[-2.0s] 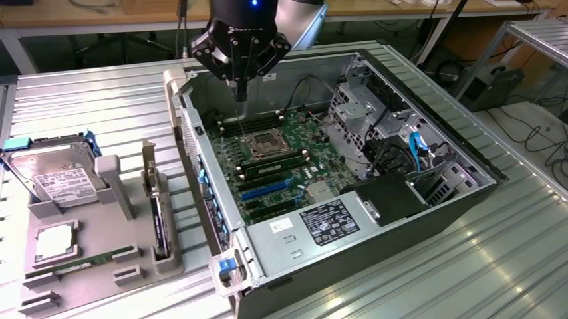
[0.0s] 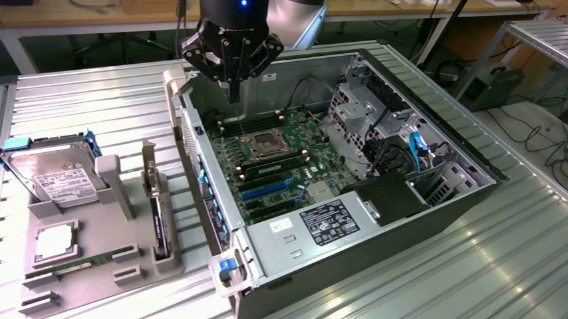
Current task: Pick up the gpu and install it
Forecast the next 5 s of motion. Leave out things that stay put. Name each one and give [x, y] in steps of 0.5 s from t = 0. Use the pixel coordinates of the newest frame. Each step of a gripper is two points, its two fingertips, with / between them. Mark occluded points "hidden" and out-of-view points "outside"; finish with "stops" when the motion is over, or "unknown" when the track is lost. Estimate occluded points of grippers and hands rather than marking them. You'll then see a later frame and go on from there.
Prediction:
gripper: [234, 99]/[233, 99] [232, 99]/[232, 99] [230, 99]/[229, 99] [227, 100]/[227, 100] [225, 100]/[224, 100] [222, 100]/[222, 101] [219, 101]/[219, 101] [217, 101]/[216, 101] [214, 102]/[213, 102] [211, 102]/[211, 102] [209, 103]/[209, 103]

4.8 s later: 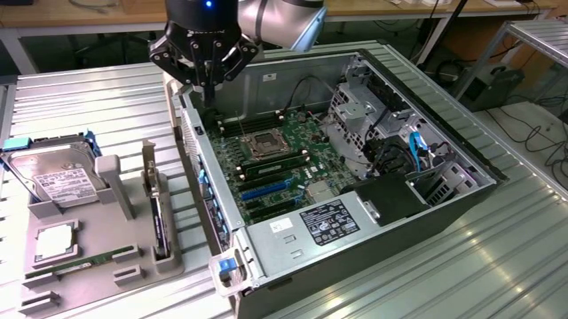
gripper: [210, 103]/[209, 103] [208, 103]/[207, 103] [206, 103]/[206, 103] [205, 103]/[204, 103] [203, 104]/[202, 104] [202, 104]/[201, 104] [201, 104]/[200, 104] [199, 104]/[199, 104] [197, 105]/[197, 105] stops

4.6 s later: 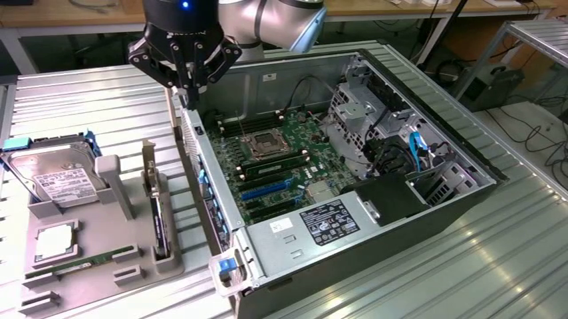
gripper: [195, 105]/[194, 105] [193, 105]/[193, 105] [191, 106]/[191, 106] [189, 106]/[189, 106] [187, 106]/[187, 106] [186, 106]/[185, 107] [184, 107]/[184, 107] [183, 107]/[182, 107] [181, 107]/[180, 107] [178, 108]/[178, 108] [176, 108]/[175, 108]

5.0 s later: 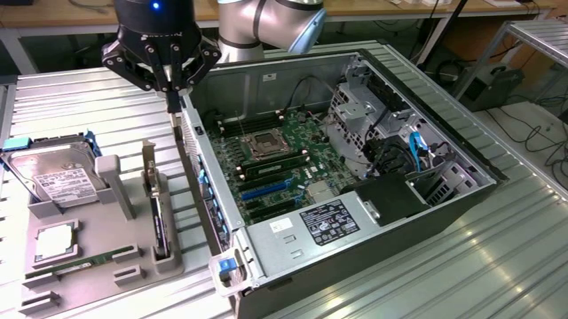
gripper: [176, 108]/[175, 108] [173, 109]/[173, 109] [171, 109]/[171, 109] [170, 109]/[169, 109] [168, 109]/[167, 110] [166, 110]/[165, 110] [163, 110]/[162, 110] [160, 111]/[159, 111] [157, 111]/[157, 111] [155, 112]/[155, 112] [153, 112]/[152, 112]

